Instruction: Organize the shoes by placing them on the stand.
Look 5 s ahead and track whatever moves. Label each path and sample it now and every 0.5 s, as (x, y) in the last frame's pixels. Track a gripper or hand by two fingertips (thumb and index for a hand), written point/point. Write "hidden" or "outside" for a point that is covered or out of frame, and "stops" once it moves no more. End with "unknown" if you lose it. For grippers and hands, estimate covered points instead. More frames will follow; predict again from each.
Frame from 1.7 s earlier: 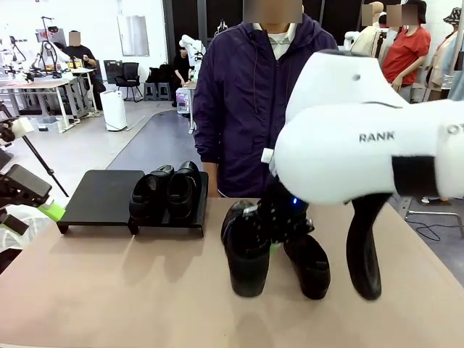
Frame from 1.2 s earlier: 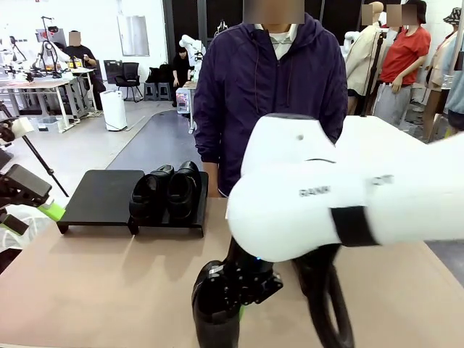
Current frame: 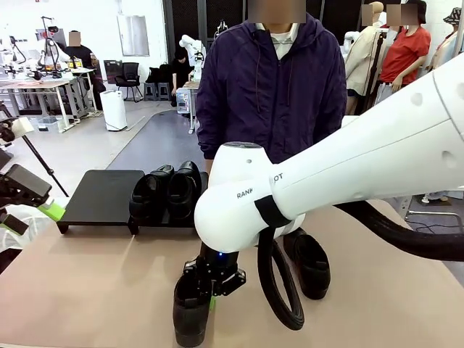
hand on the right: outside outside outside outside (299, 200)/(303, 207) (301, 201)/(306, 208) (304, 202)/(308, 209) (307, 203)/(312, 211) (312, 205)/(316, 212) (316, 206)/(320, 213) (316, 207)/(320, 214)
robot's left gripper: (59, 217)/(27, 229) (59, 217)/(27, 229) (59, 217)/(27, 229) (59, 217)/(27, 229) (59, 217)/(27, 229) (59, 217)/(27, 229) (59, 217)/(27, 229) (72, 228)/(34, 240) (214, 317)/(162, 320) (242, 284)/(197, 290) (254, 302)/(208, 304)
robot's right gripper: (208, 307)/(206, 306) (216, 308)/(195, 304) (247, 287)/(205, 280) (352, 233)/(312, 219) (412, 219)/(377, 199) (416, 223)/(381, 203) stops

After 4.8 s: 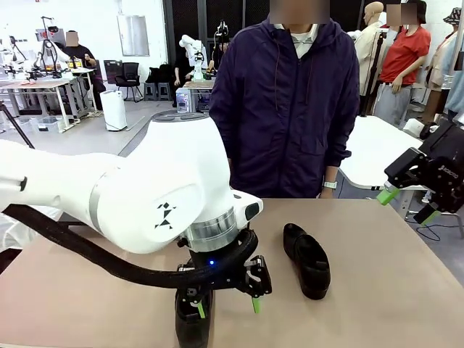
black leather shoe: (195, 301) (195, 301) (195, 301) (195, 301) (196, 301) (198, 298) (197, 283) (193, 272) (186, 262) (169, 231) (88, 190)
hand on the right: (318, 207)/(322, 214) (313, 208)/(317, 215) (308, 209)/(312, 216) stops
robot's left gripper: (256, 308)/(208, 310) (247, 295)/(204, 293) (242, 296)/(203, 293) (238, 305)/(201, 303) (228, 308)/(211, 306) (219, 307)/(217, 307) (217, 297)/(216, 297) (206, 262)/(204, 262) (201, 263)/(199, 263) (190, 246)/(188, 246) (89, 187)/(87, 187)

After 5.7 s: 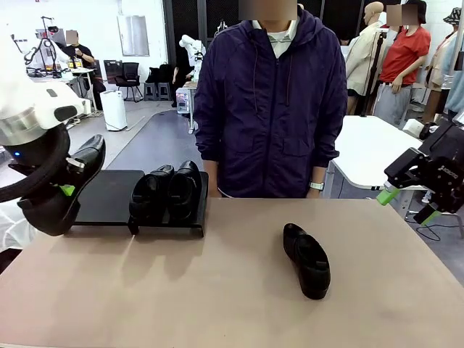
black leather shoe: (64, 186) (64, 180) (70, 175) (73, 180) (76, 180) (78, 180) (80, 182) (79, 187) (83, 193) stops
robot's left gripper: (69, 191)/(67, 191) (70, 182)/(69, 182) (74, 179)/(73, 178) (78, 185)/(76, 185) (85, 186)/(83, 186) (89, 189)/(88, 189) (83, 186)/(82, 186) (85, 186)/(78, 185) (91, 181)/(70, 178) (92, 168)/(62, 165) (60, 183)/(28, 185)

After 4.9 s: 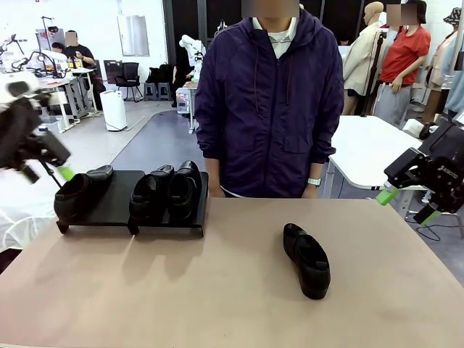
black leather shoe: (307, 261) (307, 261) (307, 261) (307, 261) (307, 261) (307, 261) (307, 261) (307, 261) (307, 261) (316, 255) (324, 249)
robot's left gripper: (72, 177)/(41, 179) (44, 214)/(11, 221) (47, 203)/(13, 209) stops
robot's right gripper: (416, 222)/(380, 202) (416, 222)/(380, 202) (416, 222)/(380, 202) (416, 222)/(380, 202) (348, 227)/(314, 221) (308, 248)/(276, 251) (311, 243)/(279, 247) (306, 253)/(275, 256) (300, 257)/(280, 260) (295, 258)/(292, 259) (299, 255)/(298, 255)

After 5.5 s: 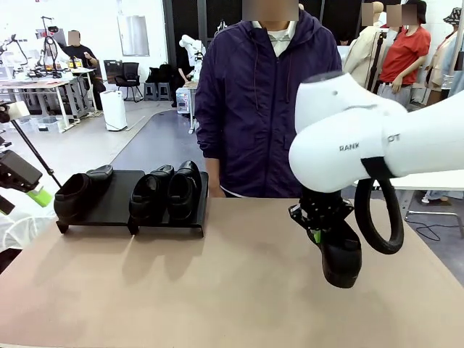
black leather shoe: (333, 244) (299, 256) (265, 269) (243, 281) (241, 287) stops
robot's right gripper: (319, 240)/(317, 240) (267, 268)/(265, 268) (233, 282)/(232, 282) (228, 280)/(226, 280) (237, 280)/(221, 282) (248, 265)/(213, 270) (292, 219)/(253, 217) (387, 210)/(355, 201) (421, 215)/(392, 205) stops

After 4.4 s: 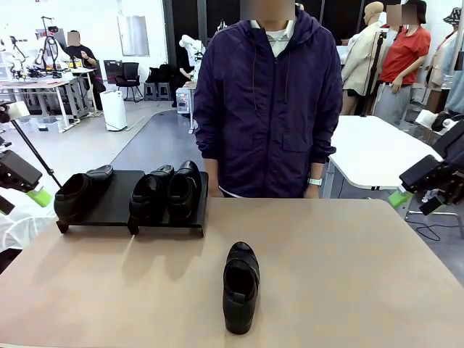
robot's left gripper: (46, 203)/(13, 209) (46, 203)/(13, 209) (48, 205)/(14, 211) (157, 253)/(107, 258) (235, 248)/(192, 256) (240, 257)/(196, 264) (244, 275)/(204, 276) (242, 279)/(206, 278) (239, 287)/(204, 284) (234, 288)/(215, 287) (232, 285)/(230, 285)

